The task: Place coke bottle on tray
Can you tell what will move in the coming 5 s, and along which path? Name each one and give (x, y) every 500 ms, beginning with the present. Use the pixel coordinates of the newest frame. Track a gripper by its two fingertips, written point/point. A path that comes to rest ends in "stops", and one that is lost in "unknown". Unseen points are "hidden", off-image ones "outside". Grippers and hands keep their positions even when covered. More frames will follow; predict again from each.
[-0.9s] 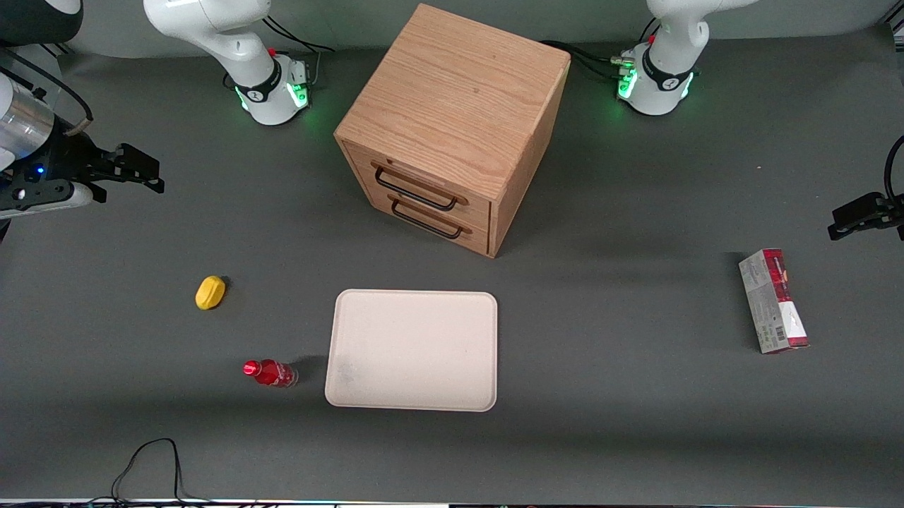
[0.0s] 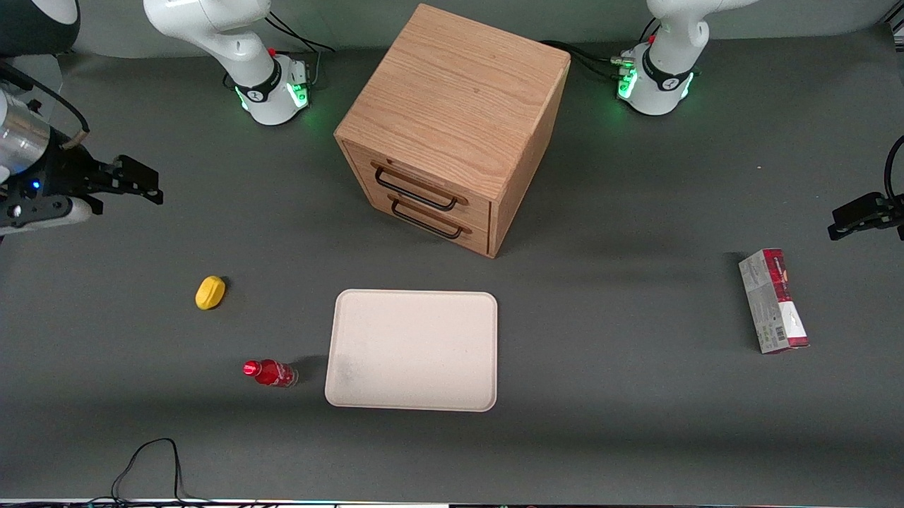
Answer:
red coke bottle: (273, 373) (273, 373) (273, 373) (273, 373) (273, 373) (273, 373) (273, 373) (272, 371) (260, 349) (245, 321) (209, 255)
gripper: (105, 208)/(160, 199) (160, 282)/(212, 273) (169, 300)/(221, 291) (204, 351)/(251, 347) (223, 363)/(267, 359) (228, 369)/(271, 365) (230, 372)/(273, 369) (252, 371)/(272, 369) (255, 370)/(270, 369) (216, 318)/(232, 316) (172, 249)/(190, 247)

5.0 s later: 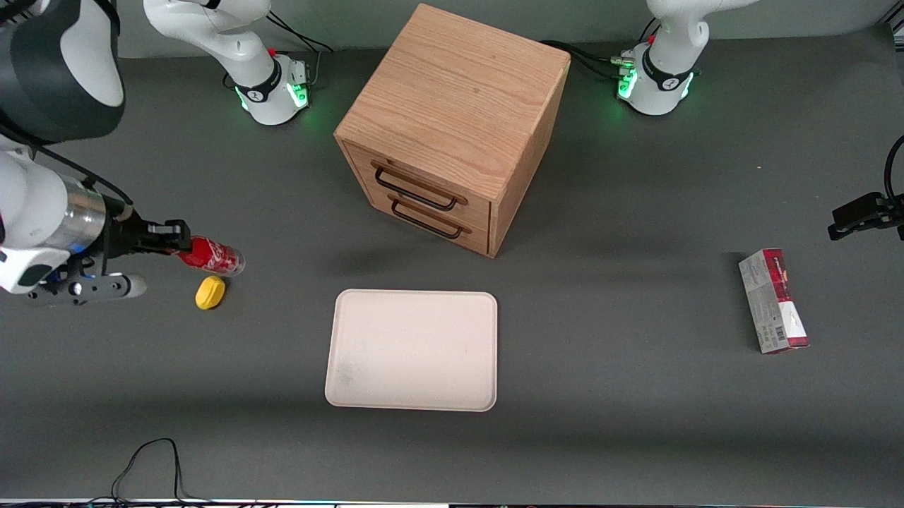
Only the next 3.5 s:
red coke bottle: (209, 255) (210, 238) (293, 304) (319, 341) (342, 373) stops
gripper: (172, 250)/(191, 248) (171, 228)/(189, 226) (270, 302)/(287, 304) (321, 356)/(336, 359) (327, 363)/(341, 366) (317, 363)/(349, 369) (289, 336)/(335, 343) (184, 246)/(234, 243)

